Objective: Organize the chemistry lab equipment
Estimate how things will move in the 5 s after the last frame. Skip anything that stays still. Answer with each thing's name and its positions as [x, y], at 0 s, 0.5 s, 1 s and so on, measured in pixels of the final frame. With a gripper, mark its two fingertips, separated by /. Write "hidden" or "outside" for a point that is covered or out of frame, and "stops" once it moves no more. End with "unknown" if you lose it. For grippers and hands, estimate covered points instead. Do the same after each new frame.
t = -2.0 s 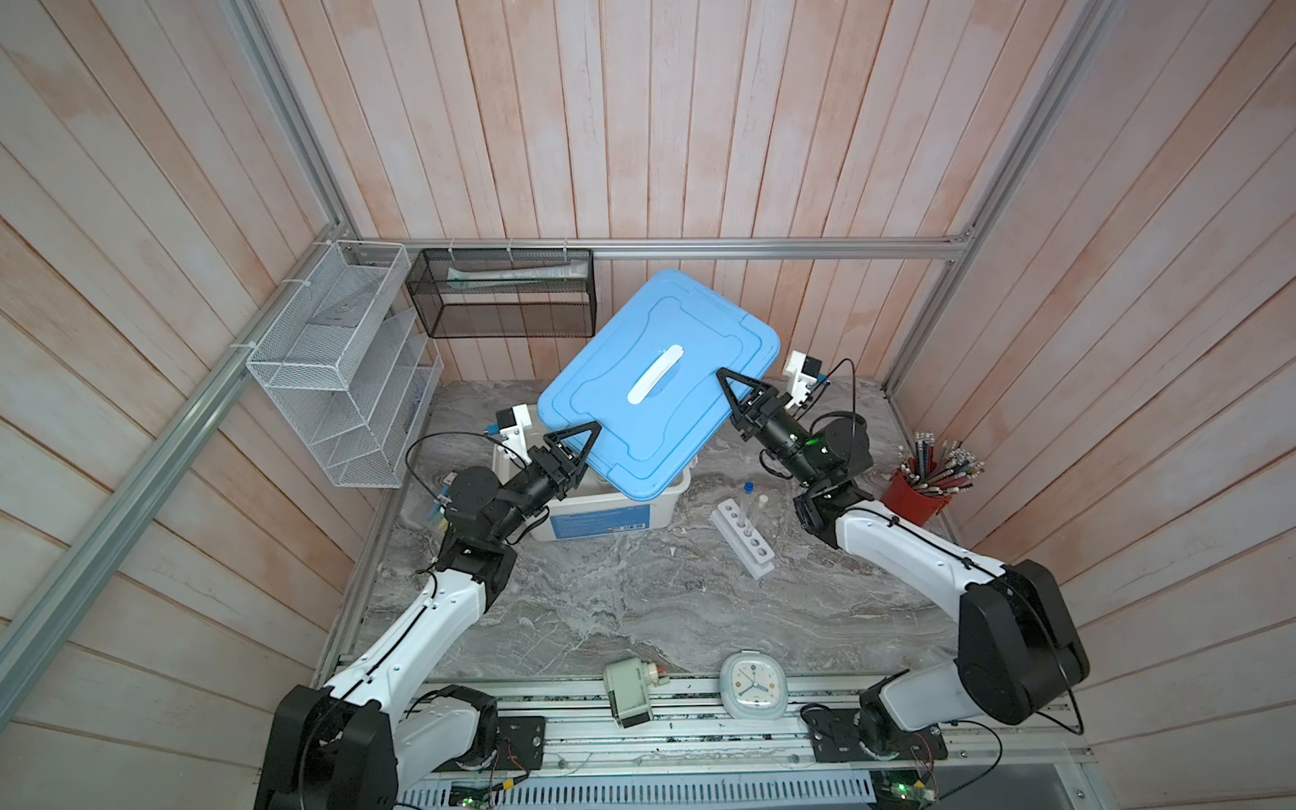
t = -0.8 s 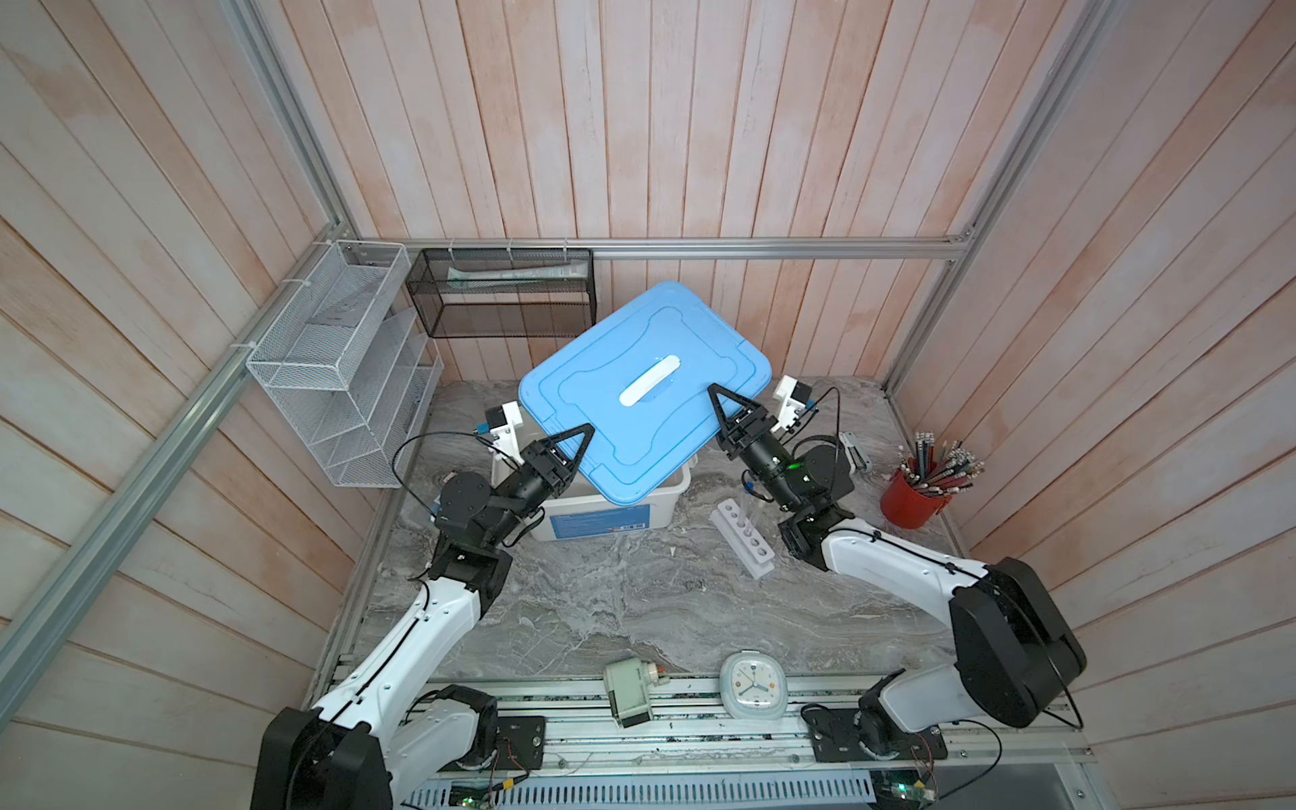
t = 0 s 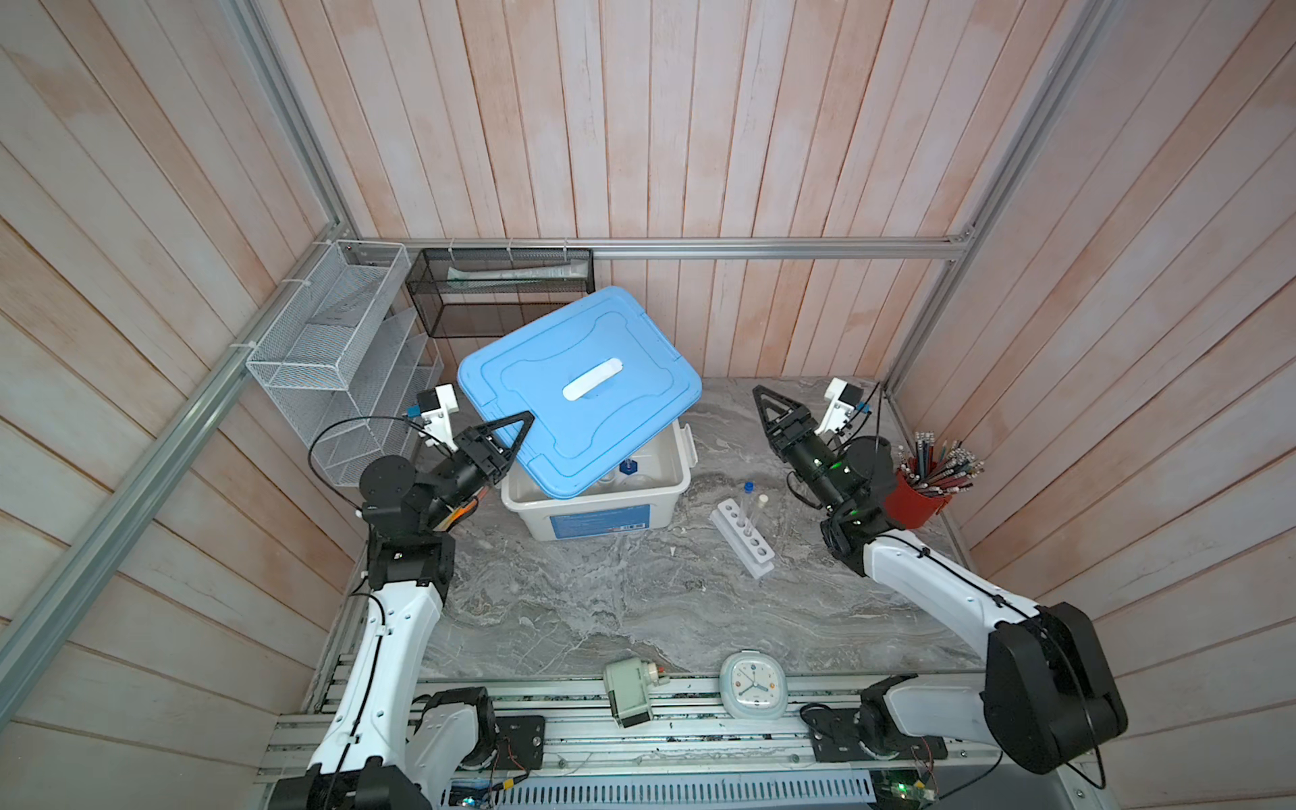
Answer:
blue plastic bin lid: [583, 389] [618, 429] [618, 437] [620, 437] [610, 435] [603, 440] [593, 441] stops
robot's left gripper: [531, 417]/[531, 415] [548, 440]/[548, 439] [549, 447]/[549, 446] [550, 448]/[550, 447] [537, 443]/[538, 442] [532, 453]/[532, 451] [522, 452]/[523, 448] [515, 454]/[521, 444] [512, 451]/[519, 440] [509, 445]/[517, 434] [507, 436]/[515, 425]
robot's right gripper: [757, 388]/[761, 402] [719, 392]/[728, 392] [702, 408]/[711, 406] [703, 407]/[709, 406] [694, 413]/[698, 413] [682, 415]/[685, 417] [668, 423]/[671, 426] [657, 428]/[659, 431] stops

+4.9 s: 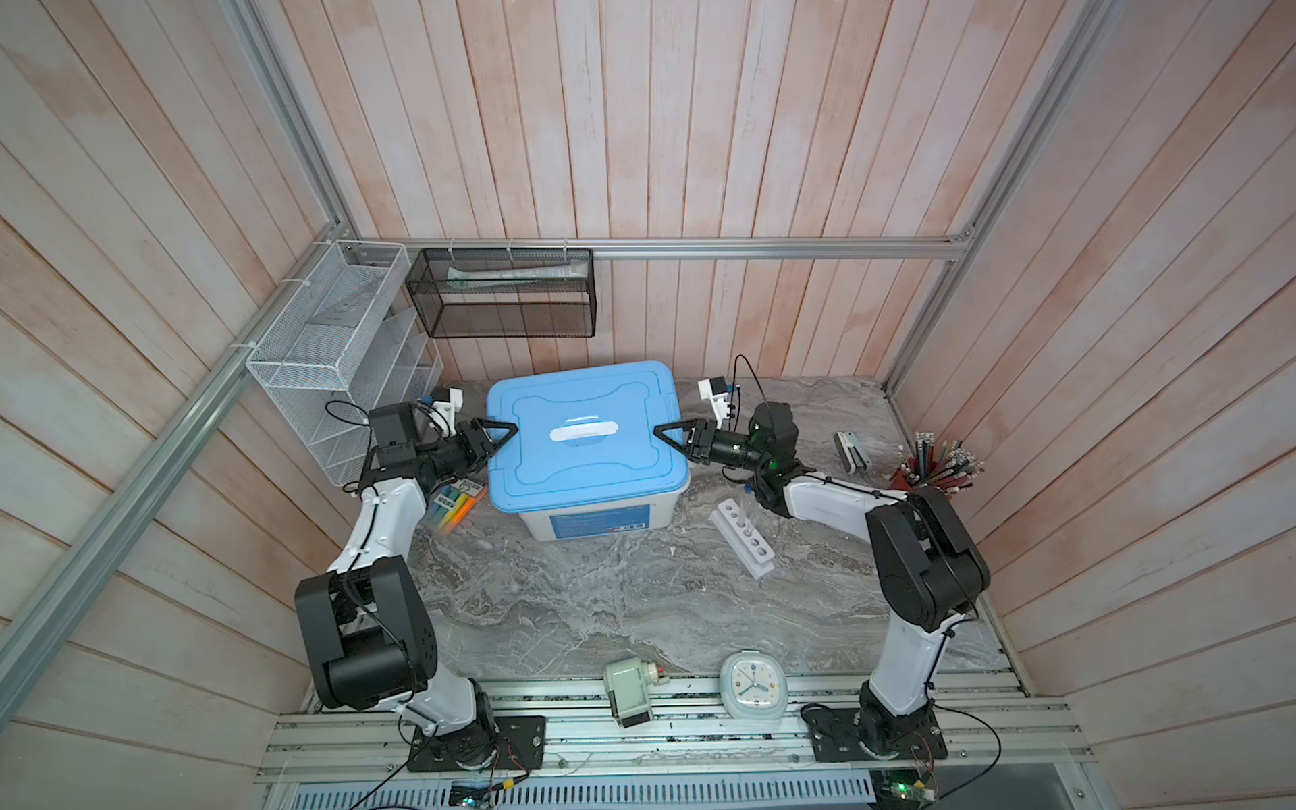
robot's right gripper: [654, 431]/[656, 434] [656, 430]/[658, 432] [659, 430]/[661, 433] [661, 433]/[663, 437] [662, 434]/[665, 438] [661, 432]/[666, 436] [663, 427]/[670, 431] [663, 417]/[670, 420] [666, 414]/[674, 417] stops

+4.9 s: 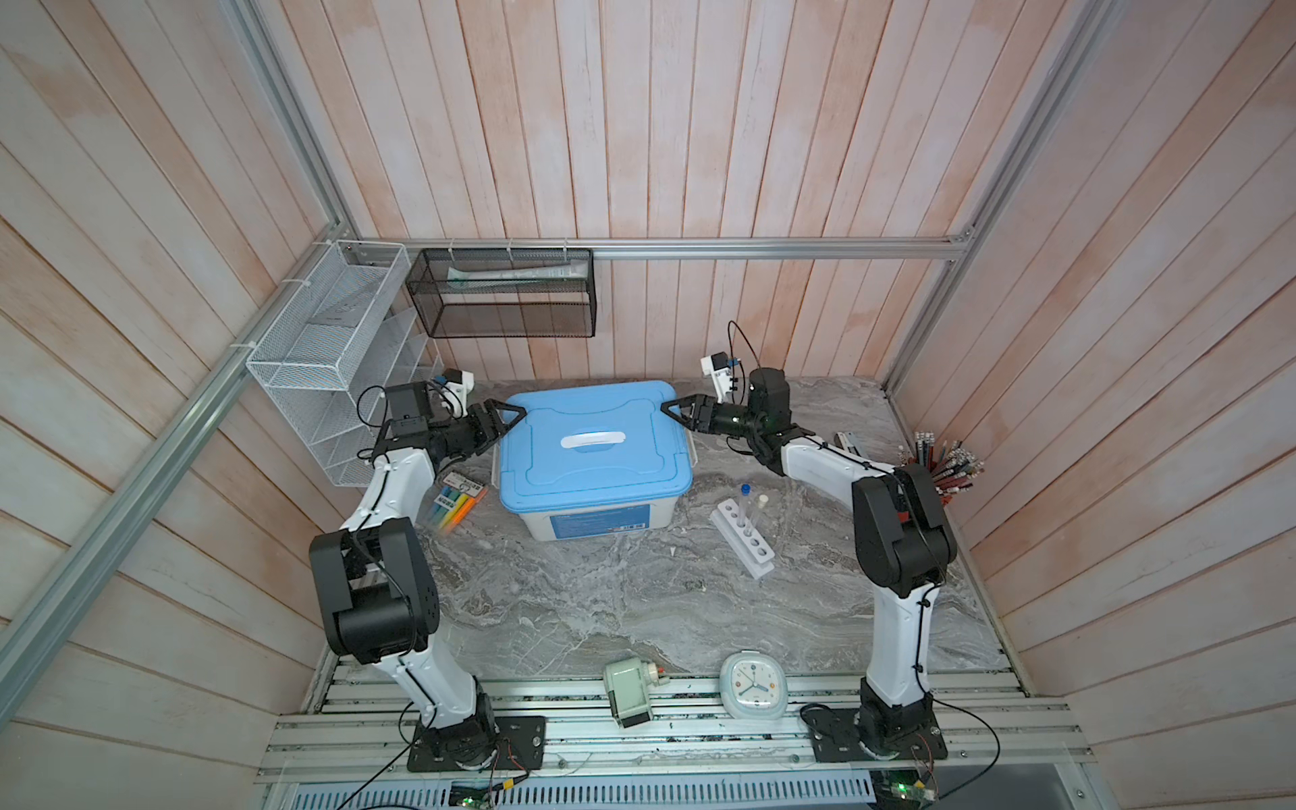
robot's left gripper: [507, 427]/[524, 413] [496, 446]/[521, 422] [492, 447]/[519, 423] [483, 440]/[513, 417] [516, 427]/[555, 414] [531, 436]/[573, 426] [559, 439]/[603, 436] [579, 435]/[624, 436] [584, 440]/[630, 444] stops
robot's right gripper: [661, 407]/[670, 409] [660, 404]/[669, 406] [664, 403]/[673, 405] [668, 409]/[677, 411] [678, 406]/[692, 407] [674, 413]/[695, 409] [682, 418]/[704, 414] [682, 427]/[703, 426] [688, 421]/[708, 423] [684, 440]/[701, 444] [681, 443]/[695, 445]

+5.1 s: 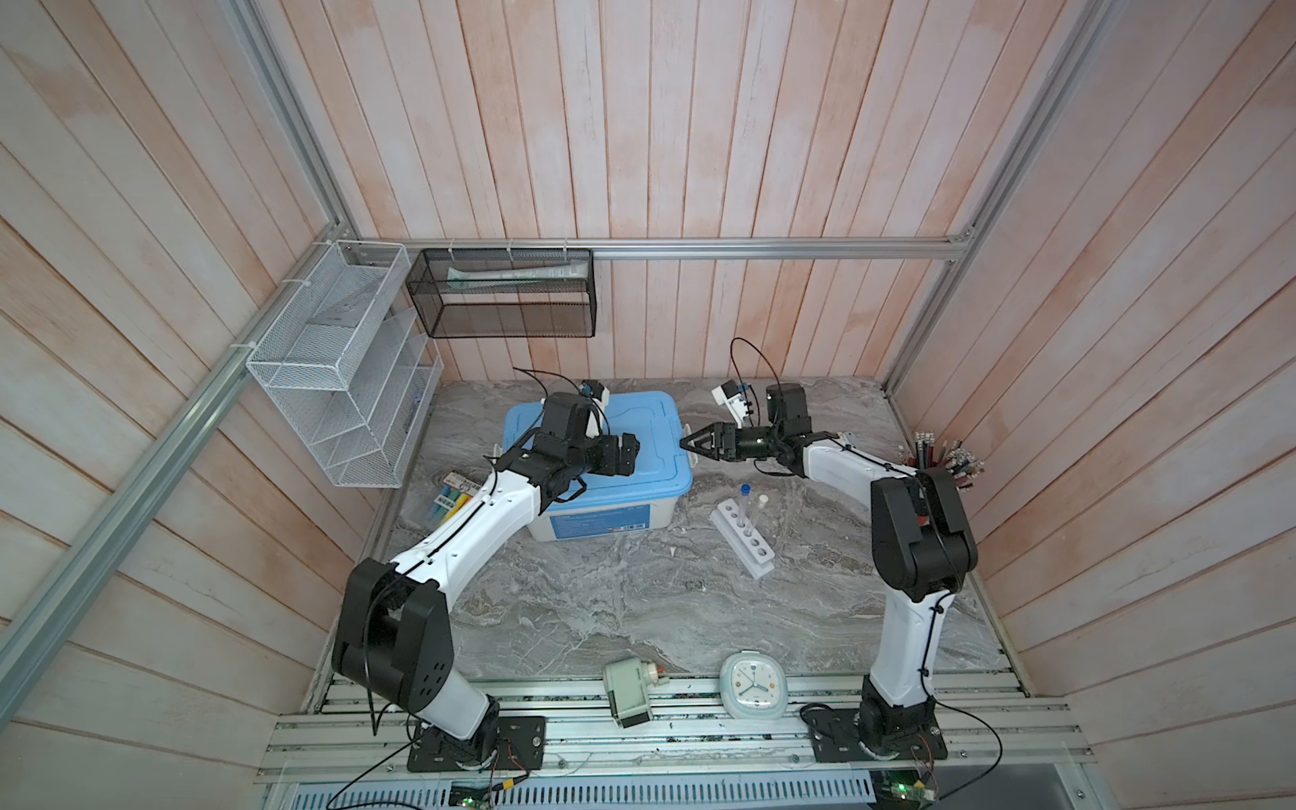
robot's right gripper: [681, 443]/[694, 446] [675, 440]/[686, 443] [672, 438]/[682, 442] [668, 439]/[677, 444] [668, 438]/[676, 443] [668, 437]/[677, 440] [666, 434]/[678, 436] [664, 433]/[677, 435] [663, 431]/[677, 433] stops

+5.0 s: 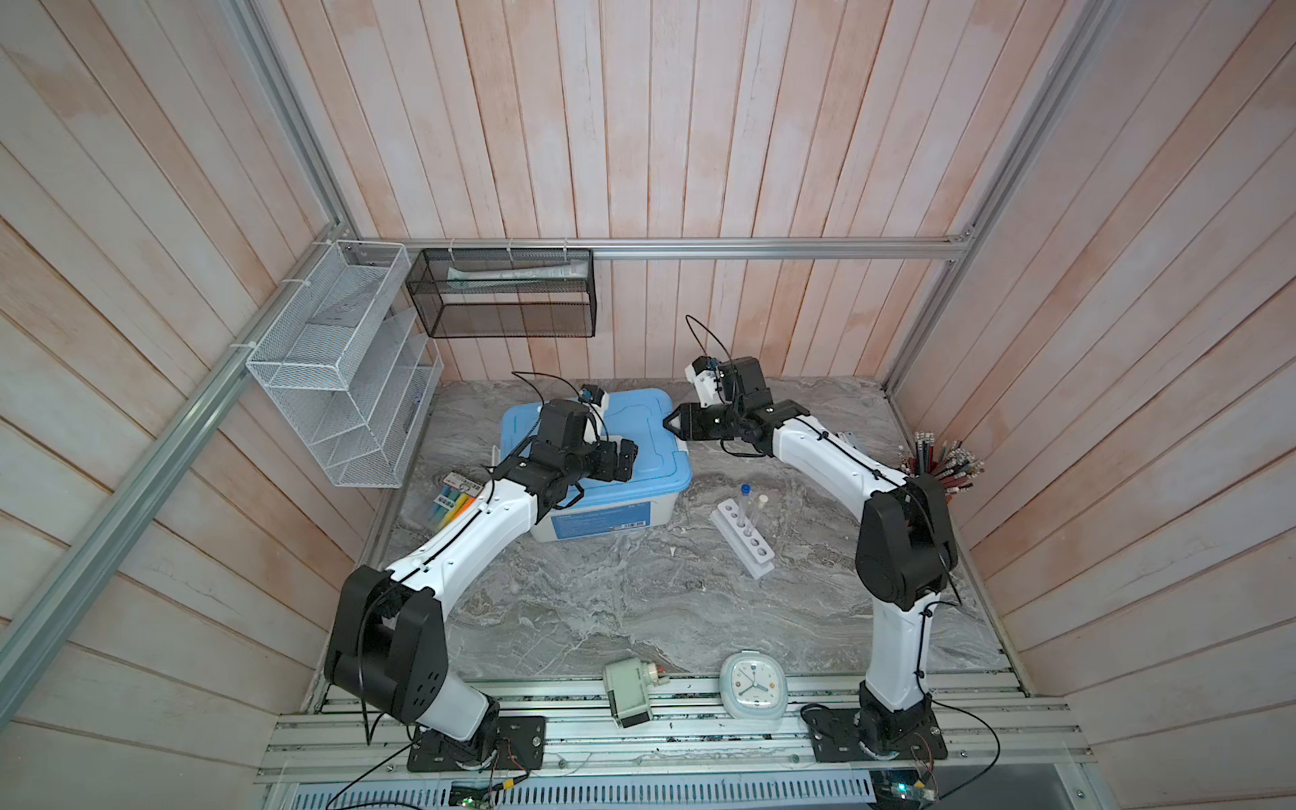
robot's left gripper: [589, 442]/[636, 450] [500, 426]/[552, 423] [474, 474]/[516, 455] [463, 476]/[502, 453] [473, 471]/[506, 446] [477, 468]/[508, 443] [488, 468]/[519, 445] [484, 470]/[518, 447] [485, 473]/[518, 449] [492, 477]/[523, 453] [502, 473]/[531, 452]
robot's right gripper: [665, 424]/[680, 423] [671, 411]/[691, 409] [607, 419]/[631, 405] [602, 447]/[625, 432] [600, 447]/[623, 430] [605, 446]/[628, 429] [615, 442]/[638, 427] [627, 437]/[651, 422] [618, 441]/[645, 425] stops

